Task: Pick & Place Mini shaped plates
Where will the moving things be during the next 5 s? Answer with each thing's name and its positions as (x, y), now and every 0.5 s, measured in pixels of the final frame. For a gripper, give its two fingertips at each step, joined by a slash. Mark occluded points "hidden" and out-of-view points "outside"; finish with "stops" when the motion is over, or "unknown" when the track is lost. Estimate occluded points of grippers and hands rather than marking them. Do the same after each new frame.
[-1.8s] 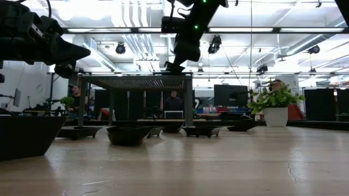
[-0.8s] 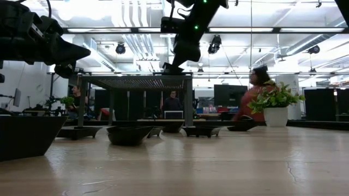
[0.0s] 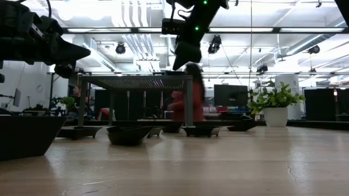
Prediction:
black square mini plate: (202, 131) (202, 131) (202, 131) (202, 131) (202, 131) (202, 131) (199, 131) (195, 112) (188, 80) (179, 47) (176, 57)
robot's right gripper: (173, 70)/(174, 68) (170, 65)/(170, 64) (179, 72)/(179, 72) (194, 108)/(193, 106) (199, 126)/(198, 123) (201, 133)/(200, 131) (201, 133)/(200, 132) (197, 110)/(197, 110) (196, 72)/(196, 72) (185, 46)/(185, 46) (181, 58)/(181, 58)

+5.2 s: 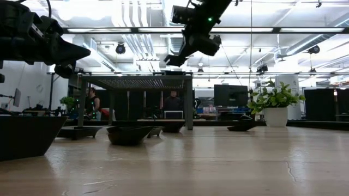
black square mini plate: (175, 61) (174, 68) (174, 70) (174, 72) (174, 72) (174, 72) (174, 72) (174, 72) hidden hidden hidden
robot's right gripper: (178, 60)/(178, 60) (177, 67)/(177, 67) (176, 67)/(176, 66) (174, 63)/(174, 60) (158, 48)/(158, 48) (145, 42)/(145, 43) (140, 69)/(143, 71) (138, 88)/(140, 87) (138, 119)/(140, 116) (140, 131)/(142, 128) (141, 130)/(142, 128)

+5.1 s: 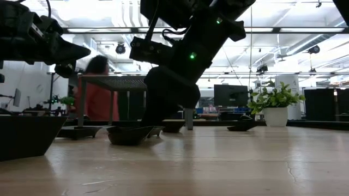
robot's right gripper: (141, 130)/(142, 128) (142, 131)/(143, 129) (152, 83)/(153, 82) (189, 2)/(189, 3) (191, 16)/(188, 20) (172, 72)/(167, 71) (157, 84)/(152, 78) (146, 103)/(145, 99) (145, 119)/(144, 113) (114, 70)/(117, 68) (115, 72)/(118, 69)

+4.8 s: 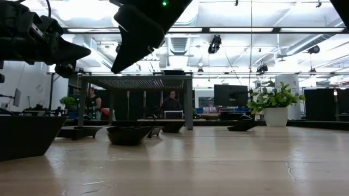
robot's right gripper: (114, 71)/(119, 69) (115, 71)/(118, 69) (114, 70)/(118, 68) (111, 66)/(115, 64) (111, 66)/(115, 66) (105, 62)/(114, 67) (127, 96)/(132, 95) (137, 116)/(141, 114) (137, 122)/(141, 119) (140, 128)/(143, 125) (143, 134)/(146, 132)

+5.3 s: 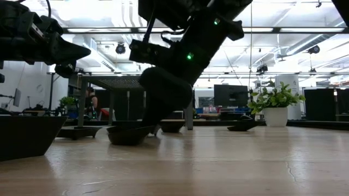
black square mini plate: (146, 130) (152, 85) (158, 73) (165, 70) (171, 68) (172, 72) stops
robot's right gripper: (143, 130)/(143, 130) (155, 82)/(155, 82) (169, 42)/(169, 42) (177, 60)/(177, 60) (174, 66)/(174, 66) (174, 72)/(173, 71) (175, 68)/(174, 64) (177, 60)/(176, 56) (209, 75)/(207, 74) (236, 97)/(234, 95) (248, 121)/(246, 119)

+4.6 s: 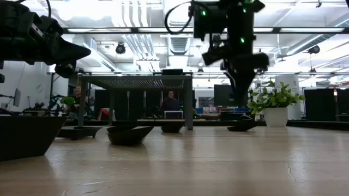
black leaf-shaped mini plate: (242, 127) (241, 127) (241, 127) (233, 119) (215, 99) (176, 57) (152, 36) (146, 44) (140, 63) (139, 73) (139, 73)
robot's right gripper: (239, 103)/(237, 101) (251, 123)/(249, 121) (251, 128)/(249, 126) (243, 125)/(243, 125) (231, 112)/(231, 112) (171, 47)/(171, 47) (149, 33)/(149, 33) (145, 44)/(145, 44) (137, 62)/(137, 62) (142, 74)/(142, 74) (141, 73)/(141, 73)

